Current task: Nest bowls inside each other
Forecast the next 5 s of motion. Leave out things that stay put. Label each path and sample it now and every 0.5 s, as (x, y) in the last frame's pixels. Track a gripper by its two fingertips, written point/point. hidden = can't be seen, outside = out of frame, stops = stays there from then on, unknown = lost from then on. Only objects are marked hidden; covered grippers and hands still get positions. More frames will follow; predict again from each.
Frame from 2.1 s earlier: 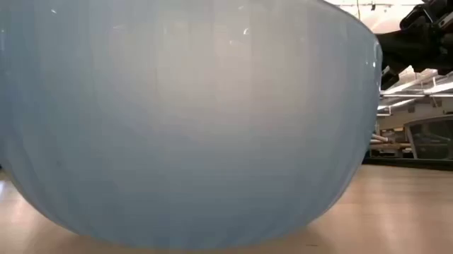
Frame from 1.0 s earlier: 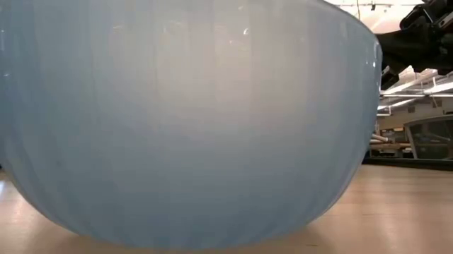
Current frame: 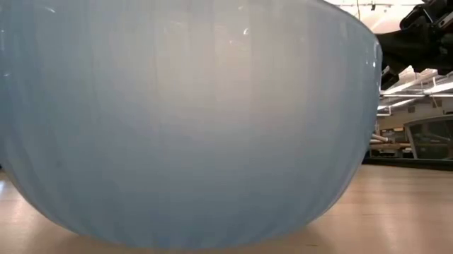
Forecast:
robot's left gripper: (112, 80)/(112, 80) (113, 71)/(113, 71) (129, 81)/(129, 81) (135, 74)/(135, 74) (69, 90)/(62, 73) (14, 111)/outside outside (27, 121)/(21, 113) (41, 120)/(25, 97) outside (64, 81)/(47, 57)
robot's right gripper: (365, 44)/(363, 47) (365, 44)/(363, 47) (353, 59)/(354, 61) (355, 63)/(356, 66) (300, 66)/(301, 69) (260, 88)/(262, 91) (296, 97)/(304, 104) outside outside outside (314, 76)/(328, 101)

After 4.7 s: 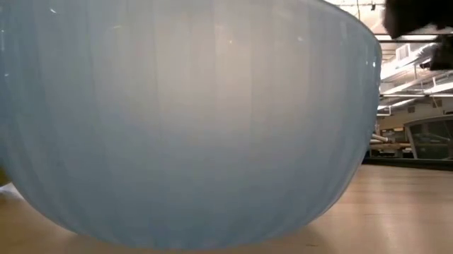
light blue bowl: (185, 113) (185, 113) (191, 79) (195, 67) (146, 54) (86, 60) (43, 86) (18, 102) hidden hidden hidden
robot's left gripper: outside (75, 79)/(62, 56) (92, 79)/(84, 57) (169, 71)/(172, 50) (163, 93)/(164, 91) (67, 65)/(67, 64) (10, 131)/(5, 128) (12, 100)/outside (44, 127)/(35, 118) (62, 91)/(55, 77) (94, 84)/(93, 71)
robot's right gripper: outside (277, 101)/(295, 124) (272, 135)/(276, 138) (245, 72)/(245, 72) (226, 32)/(232, 36) outside/(259, 7) (262, 32)/(272, 38) (310, 61)/(317, 65) (373, 67)/(380, 75) outside outside

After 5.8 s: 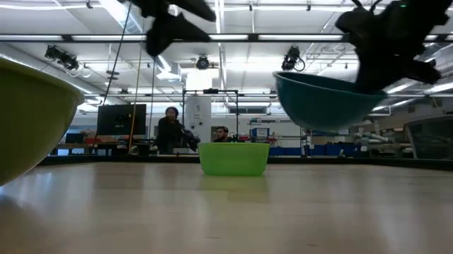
teal bowl: (328, 100) (287, 78) (270, 70) (253, 69) (232, 70) (181, 62) (36, 26) (14, 39) hidden hidden hidden
translucent lime green bowl: (234, 159) (234, 159) (234, 159) (234, 159) (234, 159) (234, 159) (234, 159) (234, 159) (234, 154) (234, 131) (235, 108)
robot's left gripper: (209, 52)/(215, 35) (229, 64)/(240, 45) (226, 70)/(238, 54) (229, 68)/(237, 58) (220, 84)/(228, 75) (192, 88)/(192, 87) (30, 60)/(29, 58) (33, 107)/(22, 98) (16, 104)/outside (91, 106)/(91, 84) (172, 88)/(187, 67)
robot's right gripper: (354, 103)/(356, 104) (310, 83)/(311, 84) (290, 73)/(291, 73) (286, 73)/(287, 74) (266, 79)/(268, 80) (268, 19)/(275, 32) (274, 54)/(282, 64) (268, 99)/(279, 108) (259, 134)/(271, 144) (262, 158)/(265, 160) (247, 92)/(247, 92)

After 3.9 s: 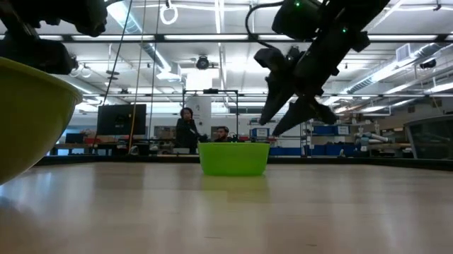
translucent lime green bowl: (234, 159) (234, 135) (235, 112) (236, 89) (221, 83) (186, 72) (89, 39) (16, 34) hidden hidden hidden
small pink bowl: hidden hidden hidden (241, 155) (241, 155) (241, 155) (241, 155) (241, 155) (239, 149) (223, 122) (179, 103)
robot's left gripper: (6, 107)/outside (78, 104)/(71, 78) (159, 95)/(174, 74) (188, 78)/(203, 55) (187, 92)/(204, 77) (178, 102)/(179, 101) (93, 72)/(93, 72) outside outside (107, 87)/(114, 72) (175, 92)/(185, 80)
robot's right gripper: (262, 126)/(274, 136) (261, 161)/(270, 166) (249, 104)/(250, 104) (254, 92)/(254, 92) (241, 84)/(241, 84) (224, 63)/(231, 69) (257, 110)/(267, 113) (258, 144)/(268, 148) (257, 157)/(260, 158) (234, 120)/(235, 121) (226, 109)/(227, 110)

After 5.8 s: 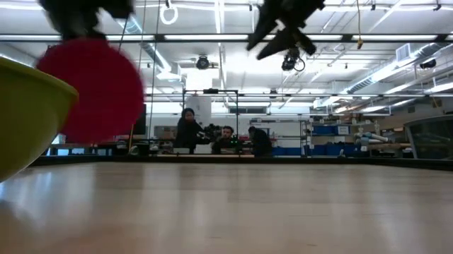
small pink bowl: (89, 91) (114, 112) (140, 134) (165, 155) (177, 157) (188, 158) (202, 158) (213, 158) (213, 158) (224, 159) (227, 135)
robot's left gripper: (81, 57)/(81, 57) (87, 90)/(87, 89) (114, 107)/(117, 106) (154, 143)/(155, 143) (184, 142)/(185, 141) (153, 145)/(154, 144) (169, 172)/(170, 171) (177, 170)/(178, 169) (174, 166)/(175, 166) (197, 176)/(197, 175) (201, 146)/(200, 143)
robot's right gripper: (246, 51)/(255, 60) (259, 65)/(268, 71) (216, 82)/(227, 94) (248, 76)/(259, 85) (247, 80)/(258, 89) (248, 109)/(259, 120) (261, 126)/(273, 135) (285, 146)/(289, 149) (265, 177)/(265, 177) (254, 171)/(255, 171) (253, 148)/(253, 148)

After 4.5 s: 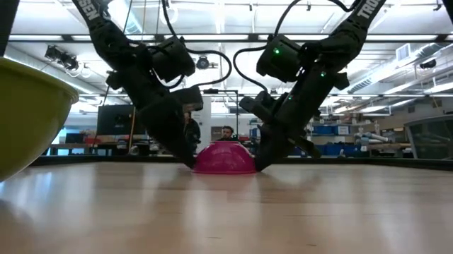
small pink bowl: (224, 159) (227, 135) (229, 111) (205, 111) (123, 139) (102, 148) (111, 152) (109, 153) (104, 153) (107, 154) (123, 155)
robot's left gripper: (197, 176)/(197, 175) (201, 146)/(200, 143) (226, 76)/(223, 72) (222, 88)/(225, 85) (219, 103)/(222, 100) (146, 128)/(149, 125) (109, 153)/(113, 155) (140, 161)/(144, 158) (125, 137)/(129, 135) (113, 141)/(119, 141) (117, 151)/(123, 151)
robot's right gripper: (254, 171)/(255, 171) (253, 148)/(253, 148) (239, 116)/(239, 116) (225, 123)/(225, 123) (225, 137)/(225, 137) (224, 135)/(227, 141) (225, 138)/(229, 144) stops

